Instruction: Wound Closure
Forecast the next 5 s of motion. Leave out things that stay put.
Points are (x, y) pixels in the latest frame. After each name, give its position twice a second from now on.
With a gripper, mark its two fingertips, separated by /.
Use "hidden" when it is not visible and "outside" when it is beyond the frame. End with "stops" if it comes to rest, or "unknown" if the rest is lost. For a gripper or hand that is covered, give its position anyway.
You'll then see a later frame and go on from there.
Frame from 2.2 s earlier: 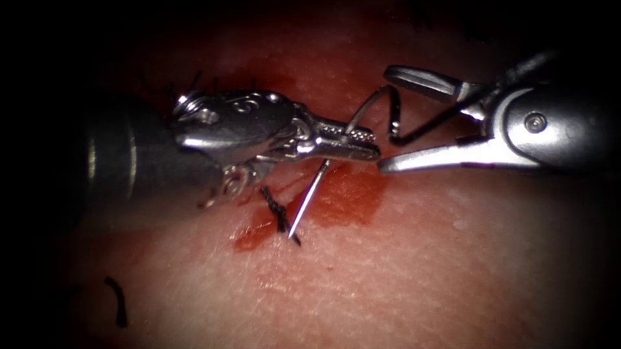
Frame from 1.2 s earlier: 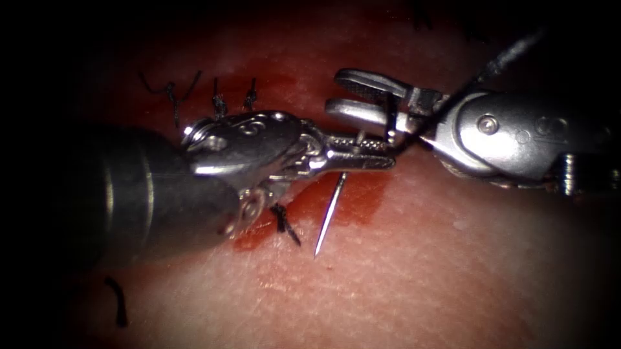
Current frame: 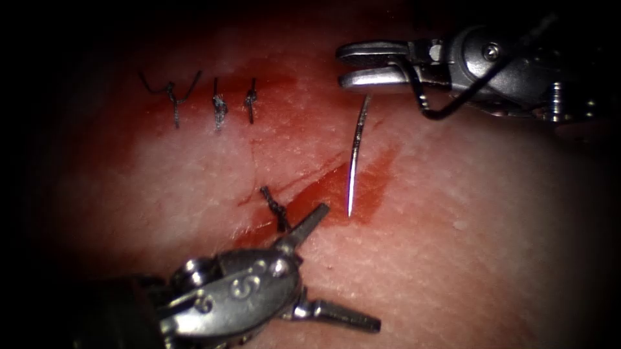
curved suture needle: (375, 123) (349, 122) (324, 120) (303, 120) (301, 134) (318, 162) (315, 174) (313, 148) (269, 152) (260, 149) (260, 158)
black suture thread: (488, 73) (451, 89) (418, 96) (394, 100) (396, 116) (425, 151) (420, 155) (407, 114) (266, 74) (186, 79) (176, 83)
left gripper: (326, 206)/(378, 326) (348, 221)/(369, 266) (355, 233)/(362, 249) (351, 243)/(358, 258) (348, 245)/(356, 261) (350, 222)/(360, 238) (343, 222)/(349, 237) (347, 234)/(354, 246) (343, 240)/(350, 253) (340, 246)/(347, 259) (330, 255)/(335, 266)
right gripper: (338, 51)/(340, 81) (300, 67)/(305, 93) (270, 73)/(273, 98) (250, 76)/(251, 100) (251, 90)/(257, 112) (274, 122)/(280, 143) (271, 133)/(276, 155) (263, 111)/(270, 134) (214, 116)/(223, 136) (206, 127)/(213, 143) (217, 144)/(224, 161)

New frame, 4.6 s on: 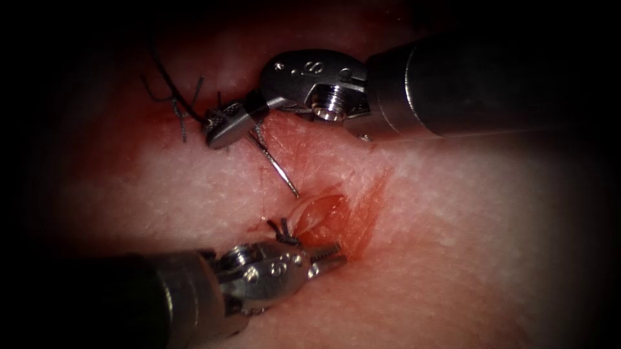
curved suture needle: (258, 148) (260, 161) (279, 201) (310, 218) (307, 195) (309, 191) (315, 201) (359, 234) (414, 273) (385, 198) (335, 96)
black suture thread: (170, 80) (178, 83) (181, 67) (225, 73) (261, 55) (260, 53) (254, 56) (255, 89) (276, 126) (288, 107) (295, 74)
left gripper: (340, 247)/(346, 260) (327, 257)/(332, 268) (315, 275)/(320, 286) (314, 267)/(326, 296) (322, 240)/(347, 298) (345, 219)/(367, 272) (365, 222)/(375, 246) (413, 236)/(426, 251) (475, 281)/(491, 300) (447, 214)/(460, 236) (395, 117)/(407, 143)
right gripper: (205, 129)/(211, 144) (220, 147)/(227, 165) (232, 186)/(238, 202) (277, 181)/(292, 202) (313, 121)/(339, 155) (334, 111)/(357, 151) (340, 115)/(364, 159) (354, 126)/(380, 171) (356, 136)/(382, 181) (363, 143)/(384, 179) (373, 150)/(387, 175)

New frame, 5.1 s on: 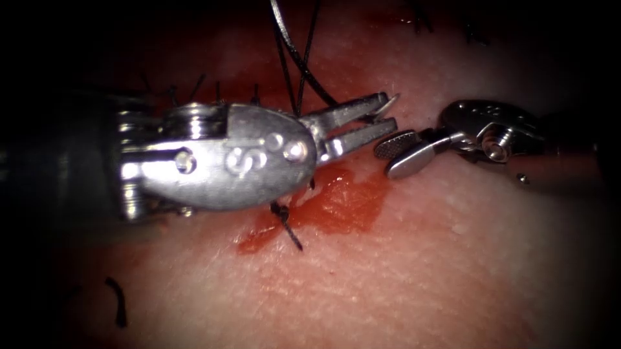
curved suture needle: (325, 76) (348, 117) (371, 159) (377, 172) (373, 178) (361, 170) (349, 157) (345, 163) (344, 169) (331, 160) (316, 128)
black suture thread: (297, 68) (304, 77) (311, 85) (314, 89) (311, 93) (312, 92) (316, 89) (313, 98) (315, 104) (305, 109) (290, 106)
left gripper: (385, 98)/(396, 124) (407, 147)/(415, 172) (428, 196)/(435, 219) (434, 209)/(440, 232) (431, 215)/(436, 239) (379, 229)/(383, 249) (316, 240)/(320, 255) (329, 222)/(332, 234) (311, 196)/(314, 207) (305, 200)/(306, 214) (298, 203)/(299, 221)
right gripper: (376, 151)/(388, 174) (358, 140)/(371, 159) (341, 129)/(354, 143) (331, 139)/(346, 150) (326, 153)/(335, 160) (315, 138)/(321, 148) (303, 109)/(311, 124) (301, 96)/(311, 115) (299, 110)/(309, 132) (289, 103)/(296, 124) (280, 70)/(282, 91)

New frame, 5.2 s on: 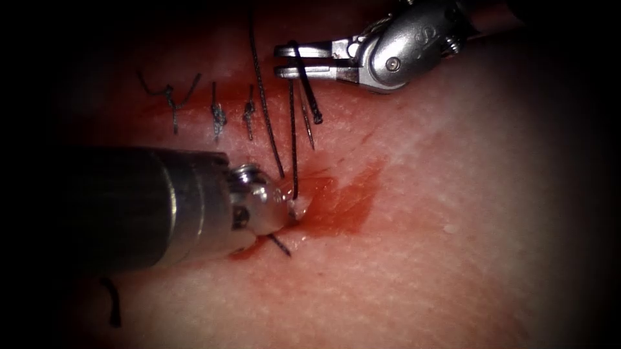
curved suture needle: (308, 107) (311, 116) (315, 92) (317, 85) (321, 100) (320, 119) (323, 132) (319, 141) (315, 151) (310, 162) (316, 162)
black suture thread: (282, 103) (280, 109) (284, 105) (285, 105) (288, 111) (291, 116) (293, 119) (292, 122) (290, 124) stops
left gripper: (294, 200)/(296, 218) (294, 207)/(296, 224) (295, 203)/(297, 222) (295, 202)/(299, 224) (294, 202)/(301, 226) (293, 205)/(301, 229) (292, 203)/(300, 229) (292, 201)/(300, 230) (291, 199)/(300, 229) (290, 197)/(300, 228) (288, 198)/(300, 236)
right gripper: (275, 51)/(276, 73) (270, 57)/(272, 81) (286, 28)/(286, 50) (291, 19)/(290, 41) (295, 29)/(294, 52) (295, 51)/(294, 74) (297, 66)/(296, 89) (293, 77)/(293, 100) (292, 90)/(292, 112) (293, 102)/(291, 124) (302, 102)/(300, 124)

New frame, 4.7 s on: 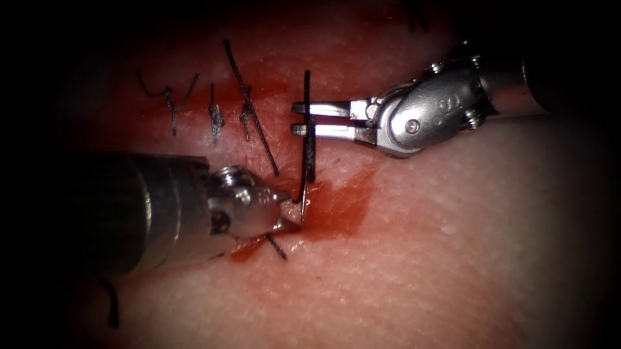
curved suture needle: (309, 167) (320, 158) (305, 164) (297, 177) (298, 171) (297, 168) (295, 166) (294, 166) (289, 169) (286, 174) (286, 178)
black suture thread: (285, 127) (295, 126) (292, 127) (283, 129) (284, 125) (281, 124) (278, 122) (272, 123) (264, 127) (256, 132) (248, 136)
left gripper: (290, 196)/(300, 228) (287, 200)/(300, 241) (300, 209)/(315, 264) (352, 256)/(369, 298) (337, 258)/(350, 295) (335, 259)/(348, 296) (332, 261)/(346, 297) (330, 261)/(343, 296) (329, 261)/(341, 295) (327, 265)/(338, 298) (323, 270)/(334, 301)
right gripper: (293, 108)/(291, 129) (308, 99)/(307, 120) (289, 113)/(291, 134) (273, 141)/(277, 162) (275, 130)/(280, 150) (270, 124)/(276, 145) (265, 118)/(272, 139) (260, 117)/(268, 138) (253, 117)/(261, 137) (249, 121)/(258, 140) (248, 129)/(257, 144)

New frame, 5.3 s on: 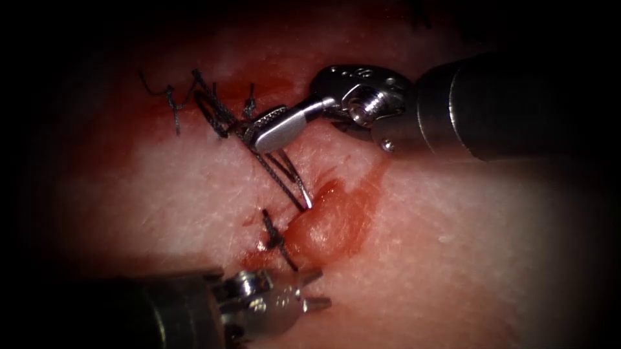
curved suture needle: (286, 180) (285, 194) (284, 207) (296, 224) (302, 197) (302, 187) (310, 199) (318, 211) (341, 234) (404, 292) (406, 297)
black suture thread: (243, 139) (236, 149) (229, 159) (237, 153) (264, 119) (266, 111) (273, 116) (281, 121) (292, 128) (311, 142) (311, 145)
left gripper: (320, 273)/(331, 303) (317, 276)/(327, 306) (314, 279)/(323, 308) (305, 276)/(314, 309) (307, 262)/(317, 298) (330, 237)/(343, 277) (348, 240)/(361, 272) (367, 243)/(379, 266) (395, 255)/(407, 272) (449, 302)/(460, 321) (444, 339)/(450, 348)
right gripper: (246, 134)/(256, 147) (245, 154)/(253, 167) (243, 173)/(250, 186) (265, 188)/(272, 201) (307, 128)/(338, 172) (343, 97)/(362, 146) (348, 122)/(365, 167) (353, 146)/(369, 188) (356, 168)/(370, 204) (355, 179)/(364, 206) (356, 191)/(366, 219)

